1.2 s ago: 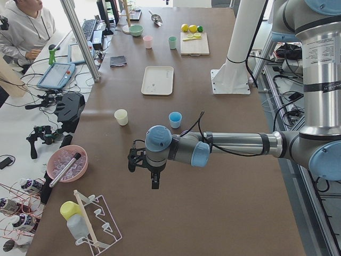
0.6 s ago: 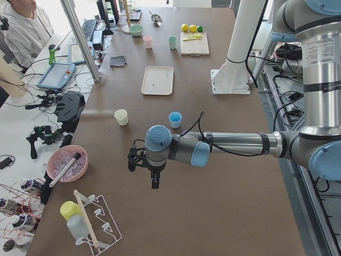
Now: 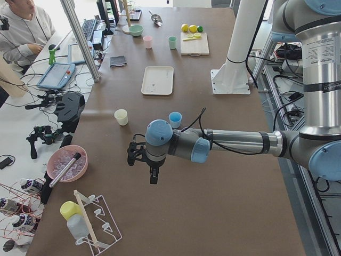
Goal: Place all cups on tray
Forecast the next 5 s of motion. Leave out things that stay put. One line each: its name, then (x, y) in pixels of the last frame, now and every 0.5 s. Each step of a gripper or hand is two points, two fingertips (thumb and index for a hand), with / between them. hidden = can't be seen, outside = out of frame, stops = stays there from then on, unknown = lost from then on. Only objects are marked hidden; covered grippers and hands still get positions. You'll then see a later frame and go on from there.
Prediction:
green cup: (173, 43) (173, 43) (173, 43) (173, 43) (173, 43) (173, 43) (173, 43) (173, 43) (174, 43) (170, 46) (168, 51)
human hand on the left: (40, 46)/(43, 49) (39, 34)/(41, 35) (38, 22)/(38, 21) (37, 11)/(35, 7) (36, 10)/(35, 6) (36, 11)/(34, 6) (36, 11)/(34, 6) (36, 11)/(34, 6) (36, 11)/(34, 6) (36, 11)/(34, 6) (37, 12)/(37, 9)
robot's left gripper: (153, 180)/(154, 161) (152, 177)/(154, 158) (152, 175)/(155, 156) (155, 174)/(159, 155) (157, 168)/(159, 150) (158, 158)/(160, 142) (158, 155)/(160, 138) (158, 154)/(160, 138) (159, 153)/(160, 137) (166, 142)/(167, 127) (171, 131)/(172, 118)
robot's right gripper: (167, 6)/(164, 2) (168, 6)/(164, 1) (168, 6)/(164, 2) (169, 7)/(165, 3) (169, 13)/(166, 10) (171, 27)/(169, 24) (174, 38)/(172, 35) (174, 43)/(172, 40) (173, 42)/(173, 42) (168, 44)/(168, 44) (168, 51)/(168, 51)

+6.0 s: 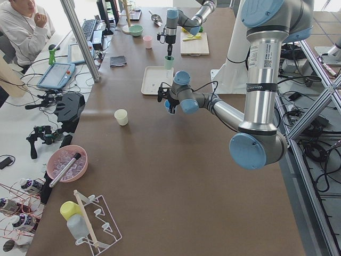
blue cup: (170, 106) (166, 96) (162, 86) (160, 82) stops
pink cup: (148, 42) (148, 42) (148, 42) (148, 42) (148, 42) (148, 42) (148, 49) (147, 55) (149, 62) (152, 67) (151, 69)
pale yellow cup: (121, 117) (121, 117) (121, 117) (121, 117) (121, 117) (121, 117) (121, 117) (121, 117) (122, 113) (129, 98) (141, 81)
human hand on the left: (37, 14)/(41, 15) (36, 13)/(39, 12) (34, 12)/(37, 9) (33, 12)/(36, 8) (33, 12)/(35, 8) (32, 12)/(35, 8) (33, 14)/(36, 10) (33, 15)/(36, 13) (33, 16)/(36, 15) (33, 16)/(36, 16) (34, 20)/(37, 21)
robot's left gripper: (170, 111)/(170, 110) (162, 88)/(162, 87) (159, 83)/(159, 83) (156, 85)/(155, 79) (140, 86)/(141, 76) (123, 100)/(127, 90) (116, 116)/(120, 106) (118, 123)/(121, 113) (123, 123)/(125, 118) (128, 99)/(128, 98) (144, 82)/(144, 81)
robot's right gripper: (169, 62)/(169, 61) (167, 63)/(167, 61) (157, 49)/(159, 45) (148, 39)/(149, 33) (148, 38)/(149, 33) (150, 41)/(150, 37) (149, 42)/(149, 40) (146, 50)/(146, 50) (152, 61)/(152, 60) (153, 64)/(153, 64) (150, 61)/(151, 58)

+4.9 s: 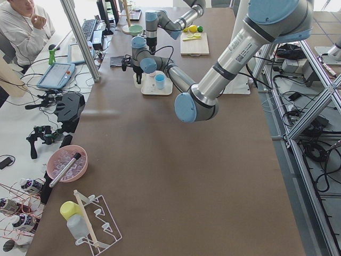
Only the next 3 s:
pale yellow cup: (139, 81) (145, 81) (150, 81) stops
human hand on the left: (33, 16)/(36, 16) (37, 31)/(40, 32) (42, 44)/(45, 48) (45, 44)/(49, 47) stops
robot's left gripper: (140, 84)/(140, 84) (151, 82)/(151, 82) (141, 92)/(143, 83) (132, 126)/(139, 114) (135, 159)/(144, 144) (145, 173)/(152, 157) (149, 177)/(156, 160)
robot's right gripper: (151, 64)/(152, 61) (146, 48)/(149, 45) (146, 40)/(148, 37) (153, 30)/(153, 26) (161, 23)/(160, 18) (166, 19)/(165, 15) (167, 19)/(166, 14)

